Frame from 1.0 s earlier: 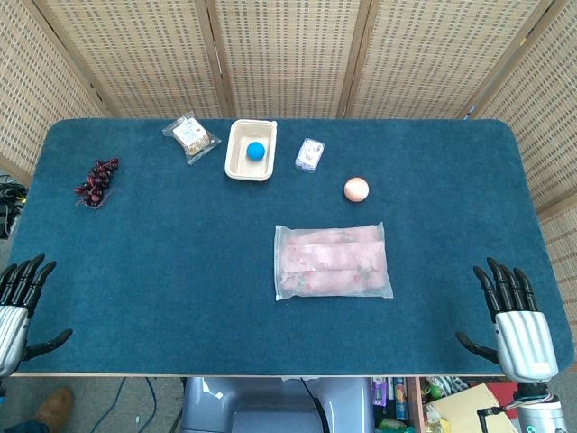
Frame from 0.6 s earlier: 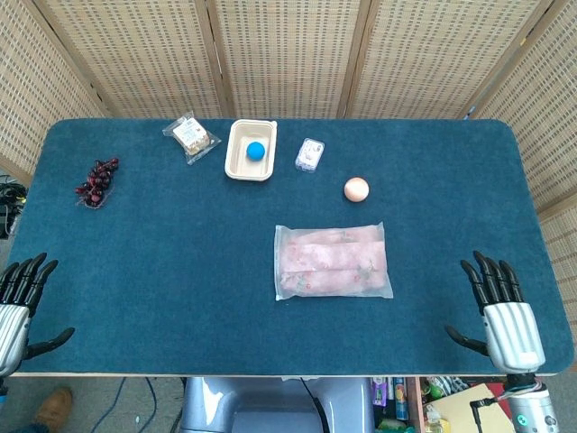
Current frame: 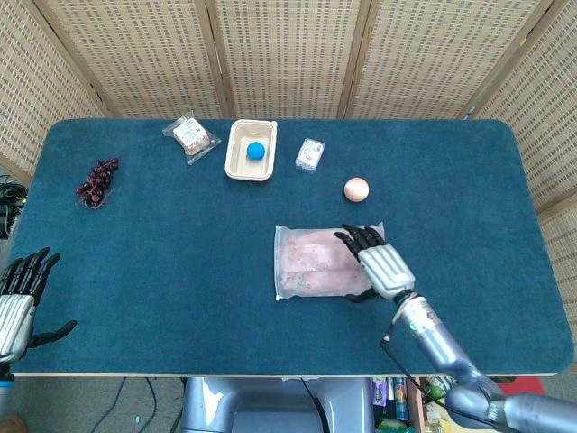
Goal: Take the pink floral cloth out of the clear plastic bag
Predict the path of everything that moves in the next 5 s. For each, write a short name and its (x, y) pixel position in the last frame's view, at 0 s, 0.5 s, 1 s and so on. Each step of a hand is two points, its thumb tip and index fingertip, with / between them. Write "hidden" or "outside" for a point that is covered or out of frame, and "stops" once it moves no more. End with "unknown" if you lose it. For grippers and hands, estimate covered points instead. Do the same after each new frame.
clear plastic bag: (332, 262) (332, 262) (332, 262) (323, 267) (275, 261) (257, 259) (255, 259) (254, 262) (258, 263) (257, 255) (252, 256)
pink floral cloth: (333, 262) (333, 262) (333, 262) (321, 266) (272, 260) (255, 258) (253, 258) (252, 261) (254, 262) (254, 254) (250, 255)
left robot hand: (76, 322)/(59, 255) (79, 319)/(65, 253) (79, 318)/(64, 252) (87, 310)/(77, 243) (134, 274)/(139, 220) (184, 261)/(192, 226) (200, 263)/(212, 228) (206, 266)/(224, 229) (210, 264)/(227, 235) (215, 258)/(226, 236) (218, 250)/(230, 229)
right robot hand: (347, 297)/(335, 234) (321, 292)/(307, 236) (331, 290)/(317, 235) (320, 275)/(311, 248) (279, 272)/(264, 242) (261, 269)/(245, 240) (258, 270)/(243, 240) (257, 273)/(241, 243) (265, 275)/(251, 245) (299, 270)/(280, 228) (340, 279)/(316, 242)

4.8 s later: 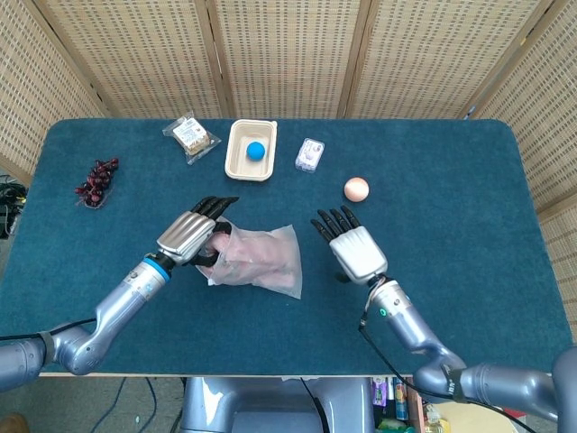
clear plastic bag: (253, 258) (250, 253) (250, 255) (253, 256) (254, 257) (253, 257) (253, 257) (258, 255) (285, 248) (319, 234) (316, 225)
pink floral cloth: (252, 257) (247, 252) (248, 253) (250, 255) (252, 255) (252, 255) (251, 256) (248, 252) (208, 239) (160, 234) (145, 239)
left robot hand: (217, 253)/(229, 233) (220, 244)/(233, 225) (224, 244)/(236, 225) (229, 246)/(241, 227) (230, 247)/(242, 228) (229, 249)/(241, 230) (227, 249)/(240, 230) (213, 242)/(226, 222) (163, 228)/(176, 202) (124, 220)/(134, 192) (104, 227)/(102, 172)
right robot hand: (338, 277)/(312, 221) (343, 281)/(323, 272) (299, 293)/(283, 296) (276, 296)/(262, 302) (268, 292)/(258, 298) (265, 288)/(260, 292) (266, 285)/(263, 289) (279, 280)/(276, 284) (322, 266)/(319, 270) (359, 257)/(355, 261) (365, 259)/(356, 252)

